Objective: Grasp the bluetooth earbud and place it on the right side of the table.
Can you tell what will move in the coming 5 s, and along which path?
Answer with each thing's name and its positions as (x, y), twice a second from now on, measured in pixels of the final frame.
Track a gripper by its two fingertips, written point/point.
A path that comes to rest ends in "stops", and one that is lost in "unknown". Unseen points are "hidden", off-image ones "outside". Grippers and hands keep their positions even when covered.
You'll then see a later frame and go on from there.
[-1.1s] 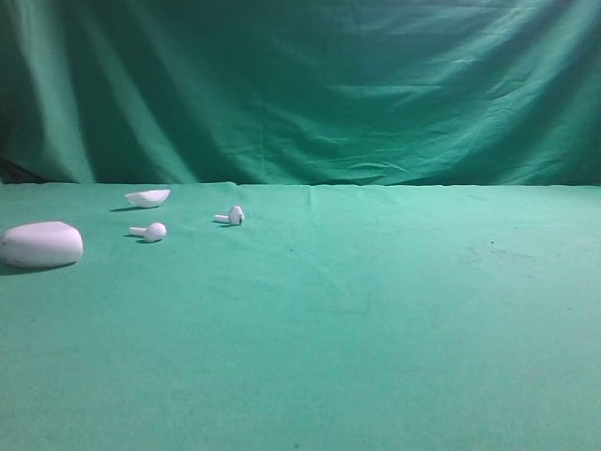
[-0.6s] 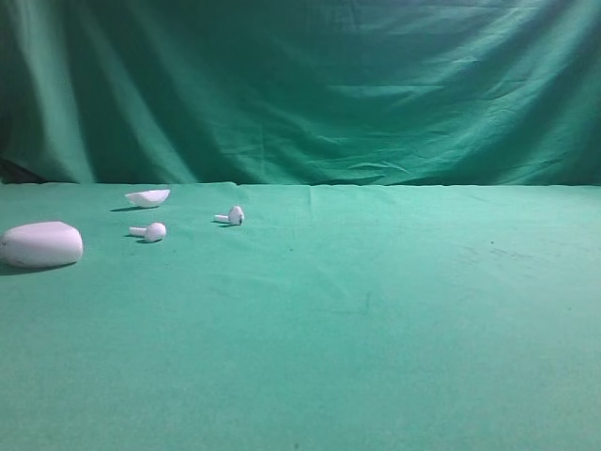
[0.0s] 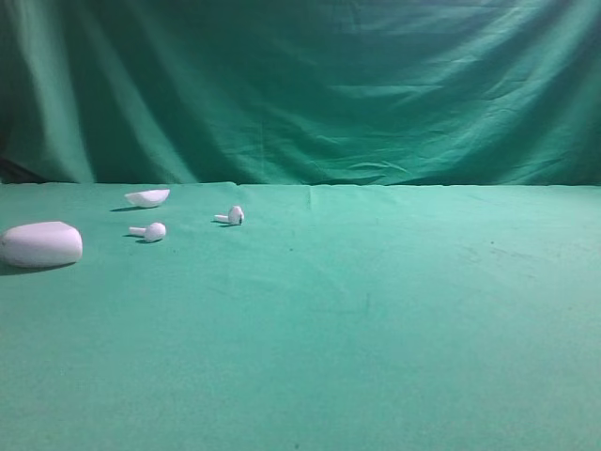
white bluetooth earbud: (232, 216) (232, 216) (232, 216) (232, 216) (232, 216) (232, 216) (232, 216) (234, 216) (245, 174) (269, 38) hidden
black gripper: outside outside outside (471, 67)/(480, 68) (290, 137)/(316, 136) (210, 196)/(263, 188) (208, 224)/(262, 216) (213, 223)/(258, 220) (237, 179)/(254, 178) (282, 54)/(298, 55) (395, 122)/(408, 122)

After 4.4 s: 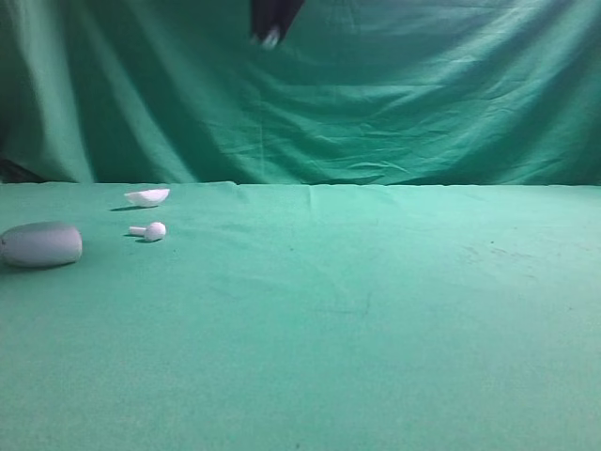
white bluetooth earbud: (269, 38) hidden hidden hidden (592, 235) stops
black gripper: (259, 40)/(276, 41) (373, 108)/(386, 109) (486, 176)/(496, 176) (595, 242)/(599, 241) (579, 245)/(599, 242) (567, 155)/(599, 153) outside outside outside outside outside

